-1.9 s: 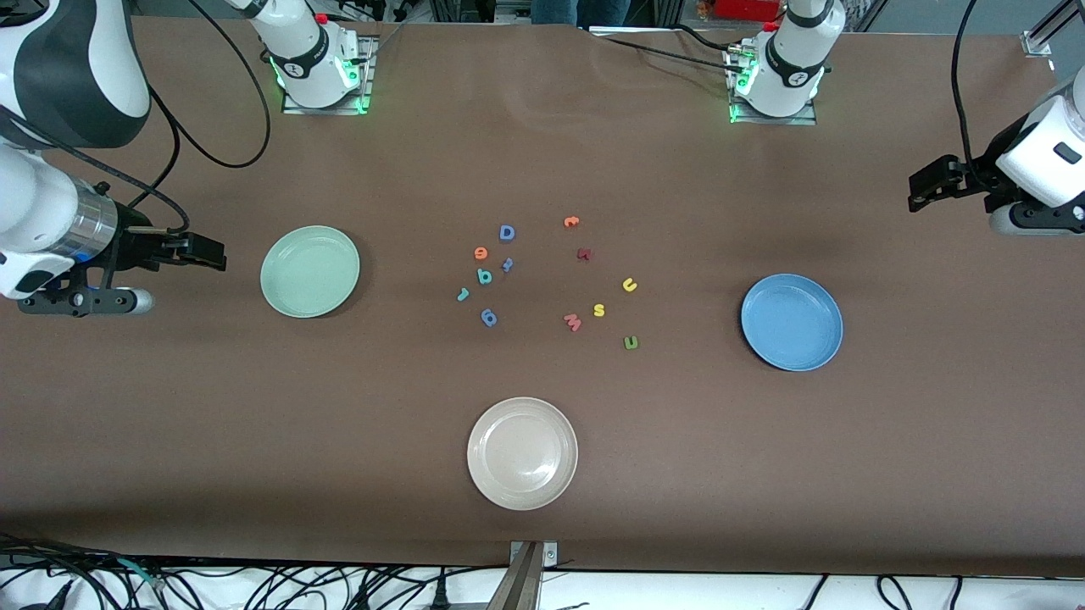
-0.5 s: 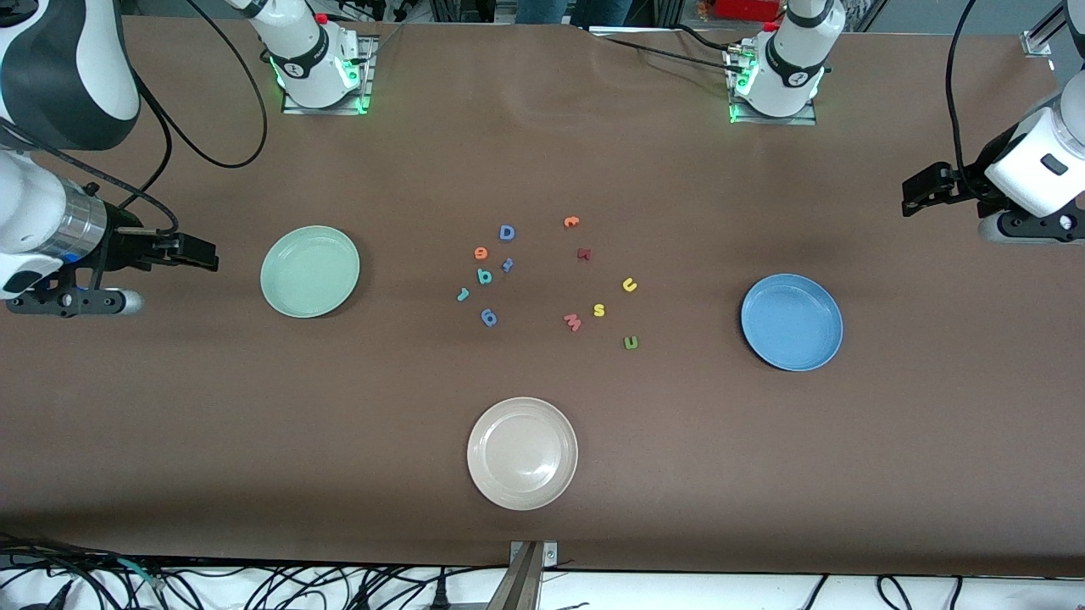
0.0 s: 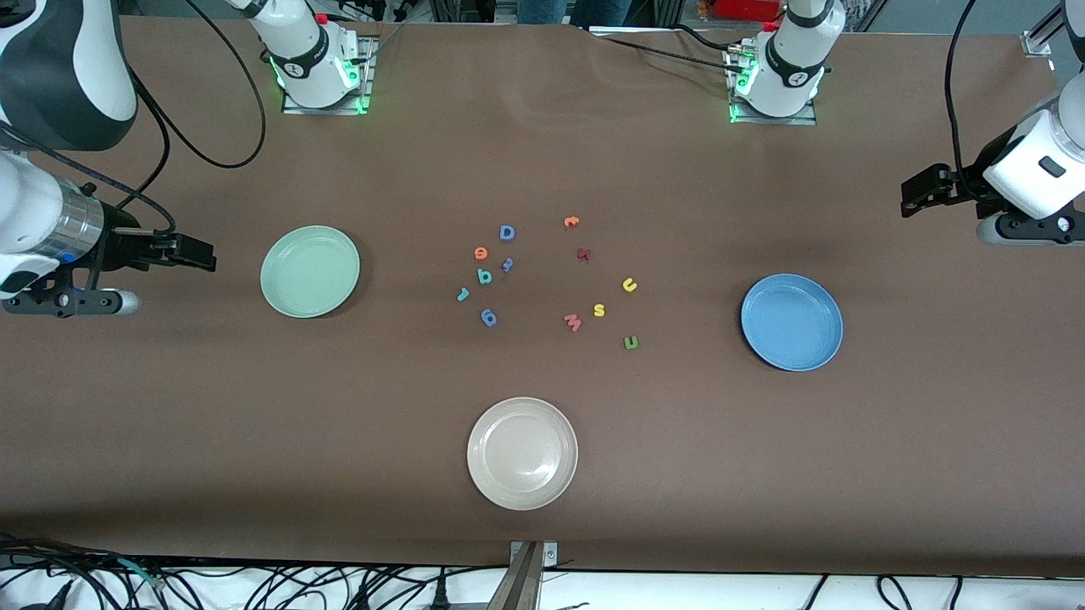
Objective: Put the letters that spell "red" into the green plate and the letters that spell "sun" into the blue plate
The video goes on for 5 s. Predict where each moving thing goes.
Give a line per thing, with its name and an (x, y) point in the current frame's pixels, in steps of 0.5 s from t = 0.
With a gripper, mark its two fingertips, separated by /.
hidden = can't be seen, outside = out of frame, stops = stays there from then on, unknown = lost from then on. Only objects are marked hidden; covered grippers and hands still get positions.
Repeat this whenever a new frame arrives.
robot's right gripper: (152, 266)/(212, 266) (152, 266)/(212, 267) (148, 266)/(209, 267) (148, 266)/(208, 267) (147, 266)/(208, 267) (147, 266)/(208, 267) (147, 266)/(208, 267) (147, 266)/(208, 267) (147, 265)/(208, 267) (185, 255)/(242, 266) (301, 247)/(352, 269)

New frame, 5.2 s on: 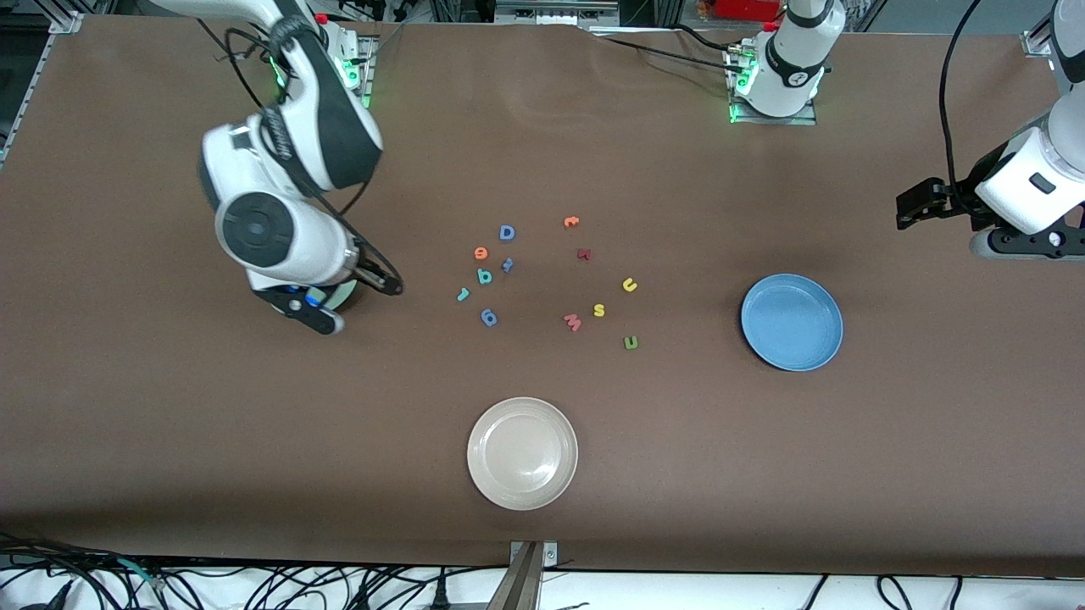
robot's left gripper: (901, 222)/(970, 223) (882, 227)/(949, 231) (805, 278)/(858, 281) (706, 296)/(758, 302) (637, 296)/(682, 303) (620, 280)/(663, 290) (612, 272)/(654, 282) (610, 274)/(651, 282) (610, 284)/(650, 291) stops
robot's right gripper: (340, 252)/(385, 280) (394, 267)/(433, 294) (424, 268)/(460, 294) (441, 275)/(473, 299) (452, 279)/(475, 298) (455, 284)/(477, 301) (463, 290)/(473, 298) (465, 292)/(471, 297) (441, 287)/(447, 292) (337, 273)/(345, 277) (294, 262)/(302, 264)

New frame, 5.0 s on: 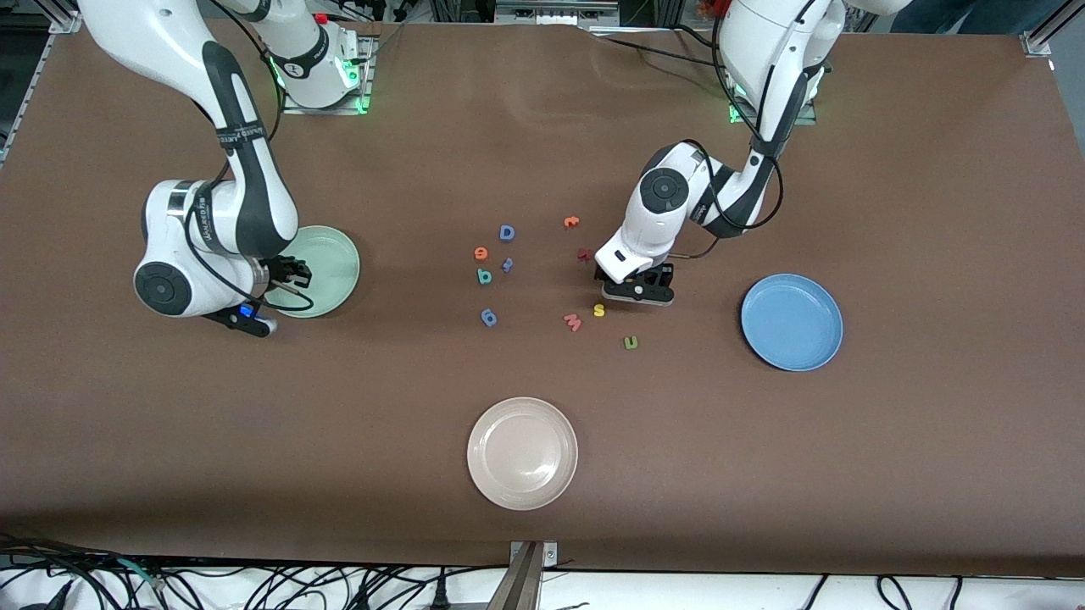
robot's left gripper: (608, 283)/(646, 288) (616, 286)/(633, 288) (620, 286)/(633, 287) (634, 286)/(648, 287) (704, 298)/(720, 299) (784, 309)/(799, 313) (771, 305)/(809, 314) (714, 303)/(760, 310) (640, 326)/(686, 327) (617, 341)/(661, 339) (613, 345)/(656, 341)
robot's right gripper: (295, 262)/(302, 265) (297, 252)/(305, 254) (299, 249)/(306, 251) (300, 254)/(307, 256) (300, 255)/(307, 258) (297, 254)/(310, 259) (274, 250)/(316, 266) (326, 249)/(366, 273) (416, 254)/(450, 284) (462, 261)/(491, 290) (472, 257)/(498, 288)

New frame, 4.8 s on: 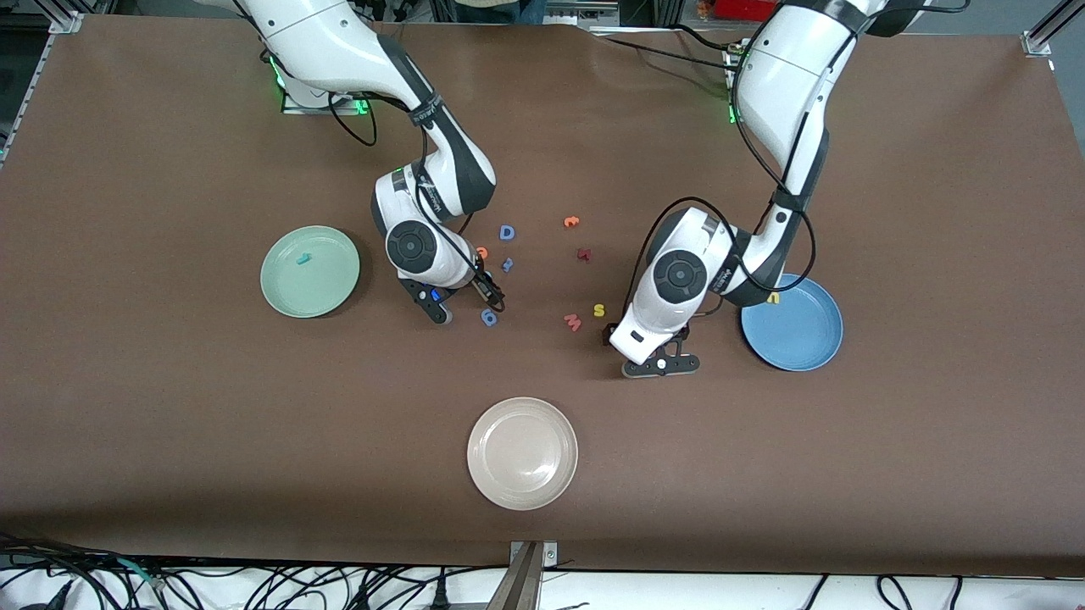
robot's left gripper: (617, 342)/(661, 339) (612, 346)/(655, 341) (609, 346)/(640, 341) (618, 346)/(631, 344) (686, 343)/(700, 343) (759, 326)/(772, 329) (763, 324)/(797, 332) (671, 299)/(717, 305) (606, 302)/(651, 302) (590, 315)/(633, 311) (579, 312)/(618, 308)

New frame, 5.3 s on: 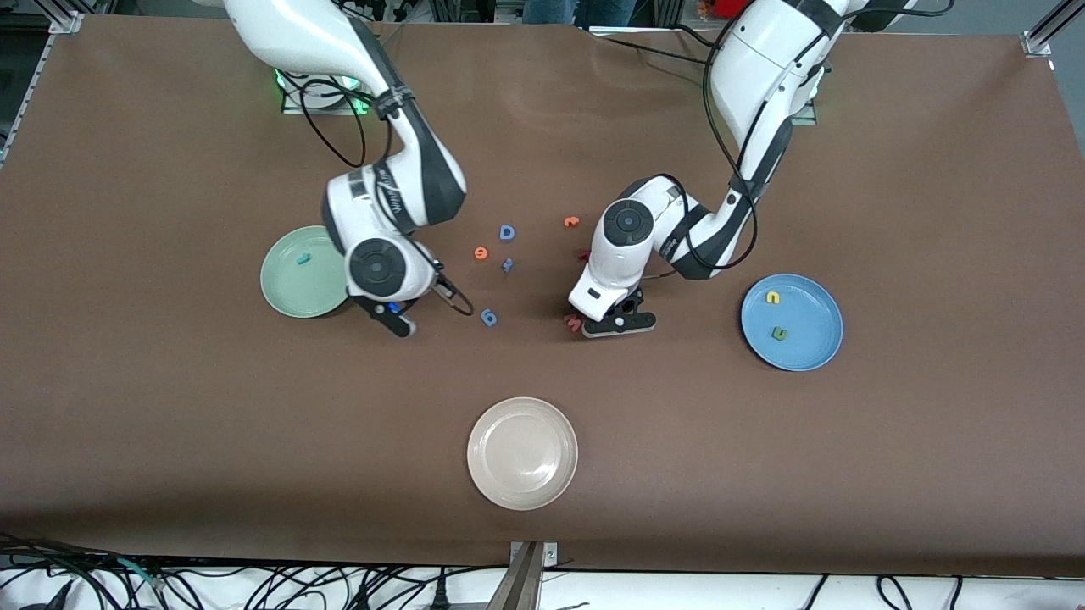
robot's left gripper: (592, 316)/(610, 314) (605, 320)/(605, 320) (603, 322)/(611, 321) (581, 307)/(615, 302) (580, 301)/(613, 297) (583, 303)/(616, 298) (588, 307)/(620, 302) (595, 307)/(613, 304) (597, 307)/(610, 304) (597, 307)/(609, 305) (624, 312)/(637, 310)
robot's right gripper: (421, 265)/(436, 277) (328, 265)/(346, 273) (302, 258)/(319, 265) (313, 256)/(329, 262) (317, 256)/(335, 263) (307, 253)/(342, 267) (307, 246)/(343, 264) (378, 228)/(411, 253) (440, 224)/(468, 255) (460, 224)/(486, 256) (468, 232)/(492, 264)

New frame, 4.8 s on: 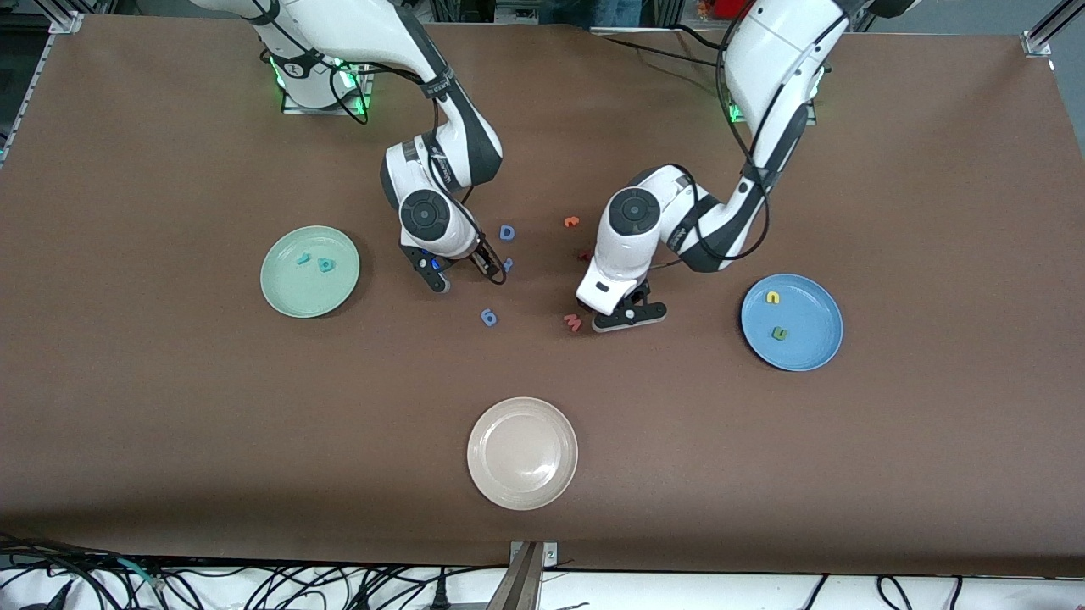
orange letter e: hidden hidden hidden hidden hidden hidden (388, 256) (346, 264) (314, 269) stops
robot's left gripper: (601, 310)/(614, 308) (675, 319)/(688, 318) (760, 327)/(774, 329) (776, 316)/(810, 323) (793, 309)/(843, 319) (866, 250)/(922, 260) (922, 226)/(989, 236) stops
robot's right gripper: (465, 231)/(490, 263) (469, 233)/(492, 263) (475, 242)/(489, 261) (476, 244)/(489, 261) (481, 250)/(487, 259) (472, 251)/(480, 260) (398, 244)/(408, 253) (318, 264)/(329, 270) (289, 286)/(298, 289) (284, 280)/(306, 289) (233, 265)/(282, 281)

